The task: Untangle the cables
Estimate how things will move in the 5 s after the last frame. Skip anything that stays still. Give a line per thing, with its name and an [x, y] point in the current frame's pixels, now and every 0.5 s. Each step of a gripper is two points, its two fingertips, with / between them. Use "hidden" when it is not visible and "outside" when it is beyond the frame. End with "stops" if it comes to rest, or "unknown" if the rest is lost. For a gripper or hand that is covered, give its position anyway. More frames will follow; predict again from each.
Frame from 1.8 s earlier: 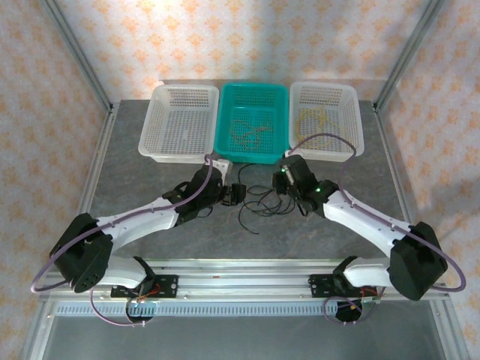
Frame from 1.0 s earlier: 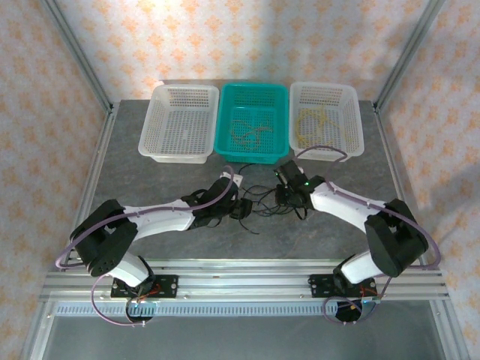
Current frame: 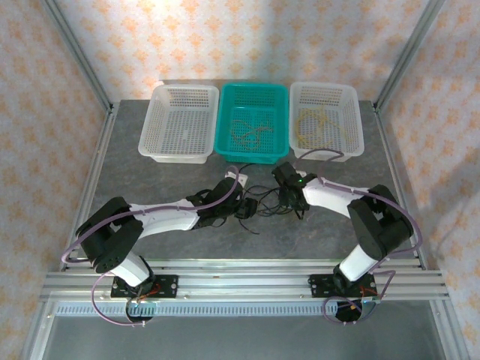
wavy black cable: [264, 192] [265, 188] [272, 175] [276, 164] [274, 158] [271, 156] [267, 159] [268, 157] [261, 146] [249, 136] [208, 121]
robot's left gripper: [240, 199]/[254, 203] [240, 195]/[254, 199] [234, 173]/[250, 175] [230, 159]/[244, 161] [225, 136]/[240, 138] [238, 132]/[250, 138] [254, 146]/[263, 154] [261, 146]/[261, 146] [260, 136]/[260, 136] [248, 120]/[248, 120] [209, 102]/[209, 102]
robot's right gripper: [289, 202]/[295, 202] [291, 195]/[291, 195] [297, 178]/[297, 178] [301, 156]/[301, 156] [301, 139]/[301, 139] [279, 146]/[279, 146] [272, 148]/[272, 148] [272, 148]/[272, 148] [283, 137]/[303, 130] [288, 139]/[307, 138] [246, 160]/[264, 156]

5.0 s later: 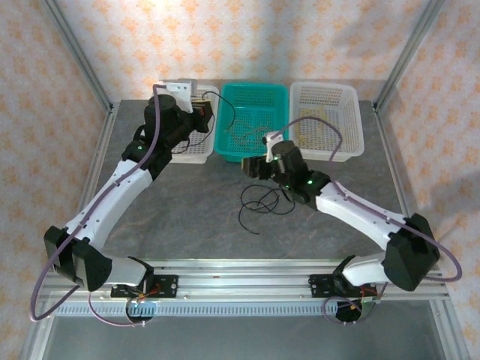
wavy black cable: [209, 121] [194, 121] [189, 123] [191, 125] stops
robot's left gripper: [210, 102]/[210, 102] [185, 104]/[185, 104] [180, 115]/[180, 115] [173, 124]/[182, 119] [187, 125]/[199, 122] [227, 149]/[240, 149] [243, 180]/[256, 182] stops
robot's right gripper: [247, 159]/[264, 156] [230, 156]/[250, 150] [232, 156]/[252, 149] [235, 159]/[255, 152] [244, 174]/[263, 171] [269, 186]/[285, 189] [291, 192]/[303, 196] [280, 197]/[289, 200] [275, 200]/[283, 203] [273, 203]/[280, 206] [278, 193]/[278, 193]

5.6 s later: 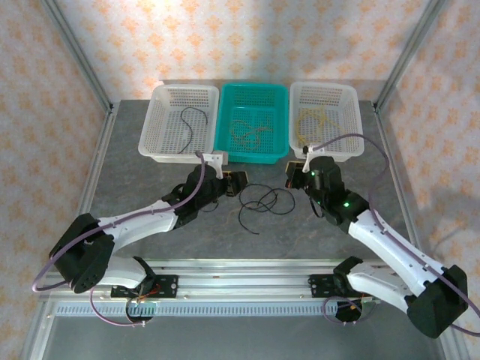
looped black cable: [259, 198] [259, 198] [259, 198] [264, 190] [269, 182] [274, 172] [274, 161] [271, 163] [271, 161] [273, 156] [245, 141]
robot's left gripper: [235, 173]/[246, 173] [238, 172]/[249, 174] [244, 174]/[256, 177] [243, 174]/[255, 178] [242, 171]/[253, 174] [237, 166]/[249, 167] [243, 156]/[256, 160] [253, 158]/[260, 161] [258, 158]/[258, 158] [258, 153]/[258, 153] [228, 138]/[228, 138]
robot's right gripper: [291, 164]/[291, 164] [280, 187]/[288, 190] [273, 195]/[281, 199] [272, 198]/[278, 201] [279, 196]/[279, 196] [292, 168]/[292, 168] [291, 154]/[291, 154] [285, 155]/[285, 155] [283, 153]/[285, 152] [289, 151]/[300, 151] [304, 150]/[320, 154]

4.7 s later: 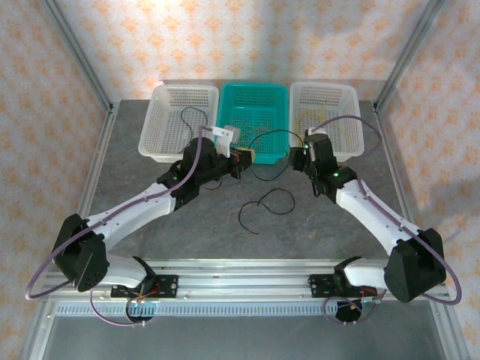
looped black cable: [274, 154] [230, 135] [183, 122] [180, 122] [182, 129] [182, 136] stops
robot's left gripper: [253, 152]/[253, 152] [216, 134]/[216, 134] [170, 122]/[170, 122] [170, 125]/[171, 125] [168, 127]/[178, 121] [175, 126]/[189, 122] [204, 149]/[220, 148] [213, 163]/[227, 162] stops
robot's right gripper: [295, 152]/[306, 153] [304, 150]/[321, 154] [283, 148]/[309, 152] [247, 164]/[272, 162] [249, 165]/[274, 163] [260, 178]/[282, 179] [278, 188]/[291, 190] [262, 204]/[271, 201] [262, 206]/[269, 203] [264, 206]/[266, 206] [262, 196]/[262, 196]

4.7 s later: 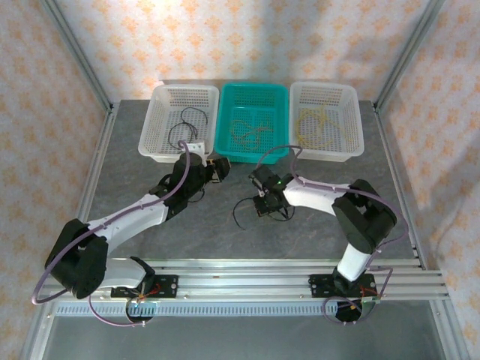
curled black cable: [263, 209] [260, 200] [258, 190] [256, 180] [254, 168] [252, 156] [229, 129] [199, 90] [185, 101] [186, 122] [186, 131]
robot's left gripper: [214, 161]/[226, 160] [220, 158]/[234, 158] [235, 172]/[248, 176] [245, 180]/[251, 183] [249, 173]/[250, 173] [247, 148]/[247, 148] [215, 118]/[216, 118] [186, 80]/[186, 80] [174, 90]/[174, 90] [175, 111]/[176, 110] [163, 120]/[180, 113]
robot's right gripper: [265, 206]/[265, 206] [263, 193]/[263, 193] [270, 183]/[270, 183] [272, 182]/[272, 182] [271, 180]/[274, 178] [264, 159]/[290, 154] [252, 132]/[279, 128] [248, 134]/[274, 129] [256, 129]/[282, 123] [253, 131]/[279, 126] [258, 129]/[285, 127]

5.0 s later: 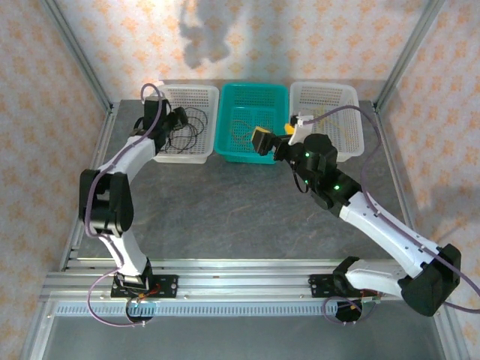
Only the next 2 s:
robot's left gripper: [164, 120]/[180, 114] [171, 141]/[194, 135] [137, 157]/[160, 144] [125, 162]/[152, 152] [132, 158]/[159, 153]
robot's right gripper: [258, 129]/[285, 126] [261, 133]/[288, 131] [300, 136]/[326, 142] [330, 151]/[356, 162] [332, 160]/[357, 171]

